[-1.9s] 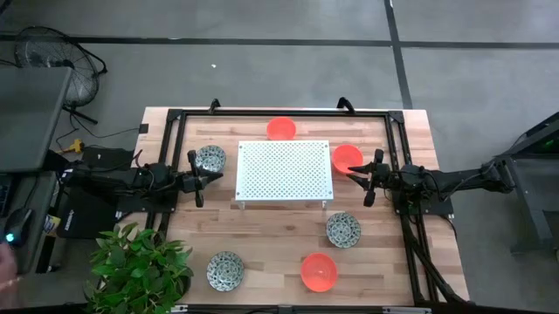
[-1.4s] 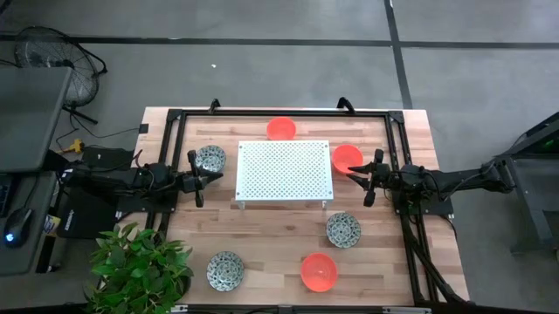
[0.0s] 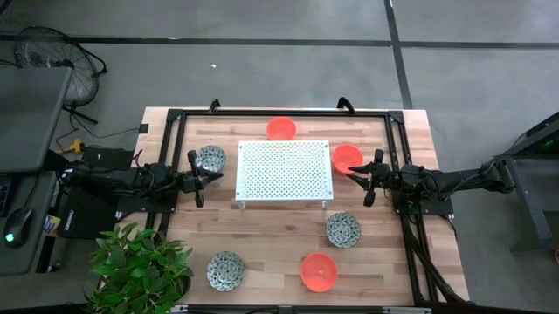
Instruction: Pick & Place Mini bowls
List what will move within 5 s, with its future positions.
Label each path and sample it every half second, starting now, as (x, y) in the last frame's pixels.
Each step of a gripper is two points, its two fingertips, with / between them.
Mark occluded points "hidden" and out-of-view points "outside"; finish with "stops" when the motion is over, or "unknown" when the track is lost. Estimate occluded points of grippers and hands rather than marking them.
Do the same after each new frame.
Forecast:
robot's left gripper: (223, 176)/(223, 176) (223, 176)/(223, 176) (223, 176)/(223, 176) (223, 176)/(223, 176) (223, 176)/(223, 176) (223, 176)/(223, 176) (223, 175)/(223, 175) (216, 165)/(216, 165) (212, 150)/(212, 150) (202, 135)/(202, 135) (196, 131)/(201, 138)

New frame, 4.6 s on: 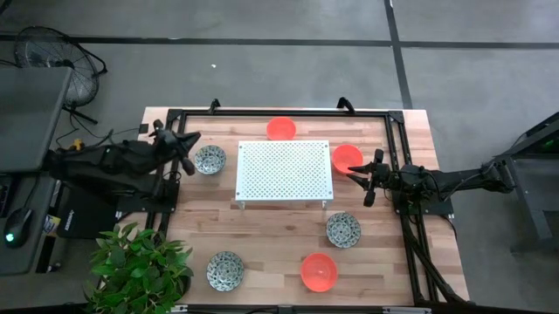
robot's left gripper: (201, 133)/(203, 134) (195, 130)/(200, 138) (204, 147)/(208, 155) (226, 133)/(228, 140) (216, 126)/(219, 132) (209, 132)/(211, 137) (204, 139)/(208, 144) (213, 160)/(214, 167) (214, 163)/(215, 170) (205, 169)/(204, 177) (207, 170)/(206, 177)

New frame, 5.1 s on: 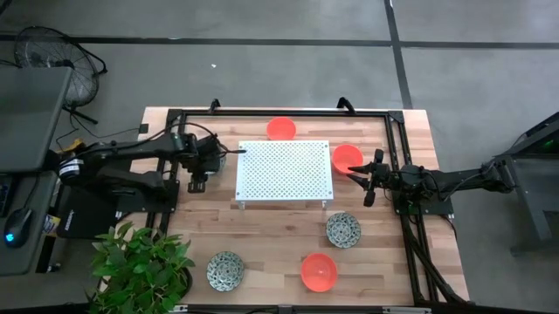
patterned ceramic bowl: (210, 160) (210, 160) (210, 160) (210, 160) hidden hidden hidden (251, 155) (261, 157) stops
robot's left gripper: (208, 171)/(207, 178) (209, 172)/(209, 179) (209, 173)/(209, 178) (208, 173)/(208, 173) (208, 167)/(208, 167) (207, 156)/(207, 156) (225, 159)/(225, 160) (245, 173)/(245, 173) (251, 172)/(251, 172) stops

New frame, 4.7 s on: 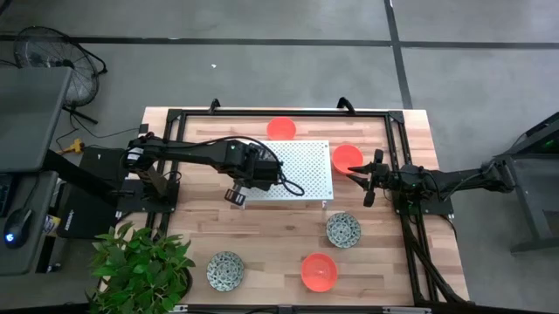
robot's left gripper: (251, 176)/(251, 177) (252, 176)/(252, 176) (252, 179)/(252, 179) (255, 181)/(255, 182) (256, 183)/(255, 186) (256, 182)/(255, 185) (257, 180)/(254, 187) (255, 173)/(251, 184) (258, 177)/(255, 189) (236, 181)/(233, 193) (209, 192)/(208, 204)

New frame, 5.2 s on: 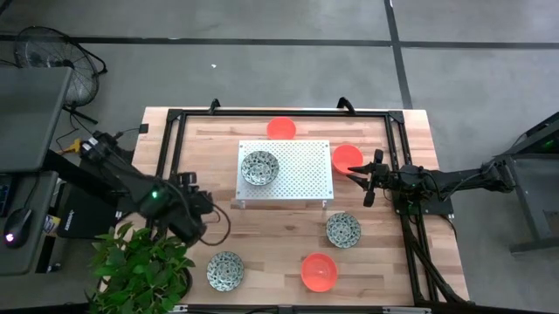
patterned ceramic bowl: (225, 271) (225, 271) (225, 271) (225, 271) (225, 271) (225, 271) (225, 271) (225, 271) (226, 274) (229, 277) (232, 280)
robot's left gripper: (203, 196)/(203, 208) (208, 217)/(209, 228) (217, 231)/(217, 242) (226, 247)/(226, 258) (226, 245)/(225, 256) (225, 248)/(224, 259) (225, 248)/(224, 258) (227, 251)/(227, 256) (230, 255)/(230, 257) (232, 256)/(232, 257) (234, 260)/(234, 260)

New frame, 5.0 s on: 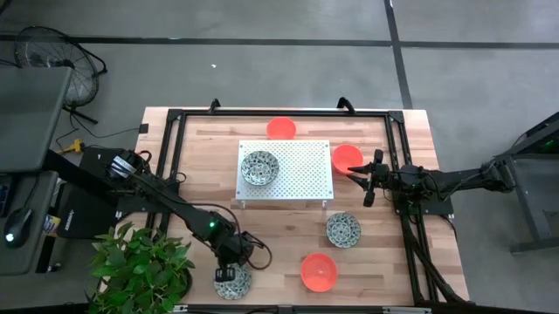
patterned ceramic bowl: (232, 280) (241, 278) (253, 269) (261, 239) (266, 206) (262, 180) (263, 166) stops
robot's left gripper: (234, 260)/(234, 260) (239, 259)/(239, 259) (253, 251)/(253, 251) (257, 218)/(257, 218) (260, 186)/(260, 186) (257, 162)/(257, 162) (254, 149)/(254, 149) stops

